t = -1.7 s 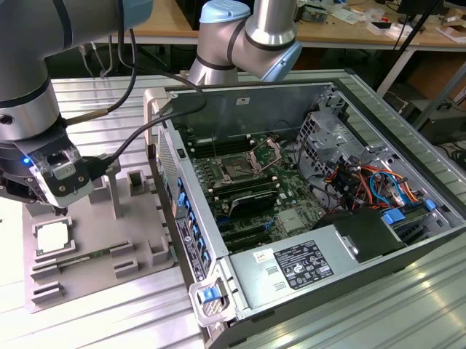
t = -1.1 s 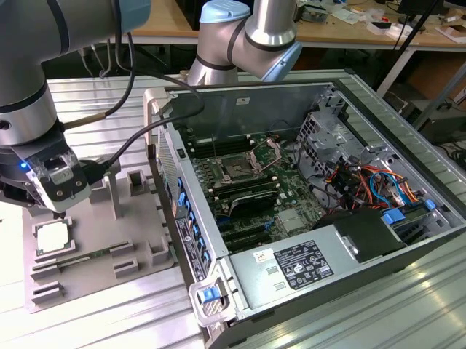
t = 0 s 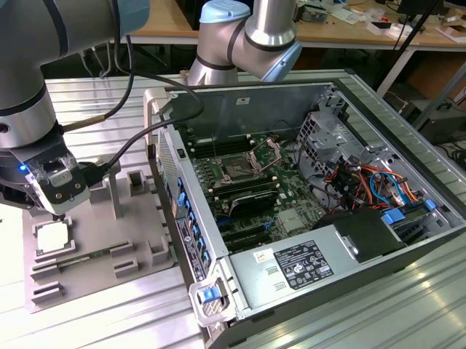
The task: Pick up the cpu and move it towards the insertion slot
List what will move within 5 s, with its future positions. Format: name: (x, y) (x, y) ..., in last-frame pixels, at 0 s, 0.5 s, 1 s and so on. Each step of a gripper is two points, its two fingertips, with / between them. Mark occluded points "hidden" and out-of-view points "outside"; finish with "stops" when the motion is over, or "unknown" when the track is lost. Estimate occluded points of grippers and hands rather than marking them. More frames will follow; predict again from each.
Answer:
gripper: (60, 213)/(59, 213) (60, 213)/(59, 214) (59, 217)/(58, 217) (59, 217)/(58, 217) (58, 218)/(58, 218) (58, 219)/(58, 219) (58, 220)/(58, 220) (56, 220)/(56, 221) stops

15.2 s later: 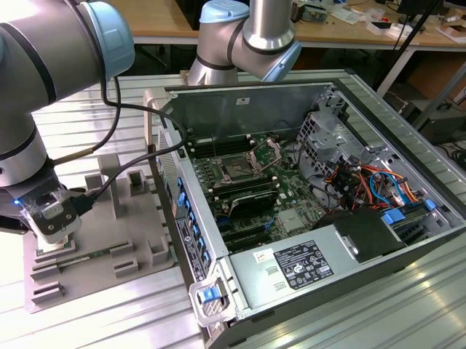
gripper: (53, 234)/(53, 234) (53, 235)/(53, 235) (53, 235)/(53, 235) (53, 235)/(52, 235) (59, 233)/(46, 237) (69, 230)/(35, 239) stops

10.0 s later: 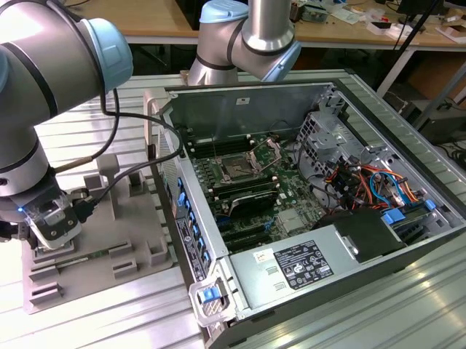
square silver CPU: (51, 236) (50, 234) (49, 233) (49, 232) (49, 232) (48, 231) (48, 231) stops

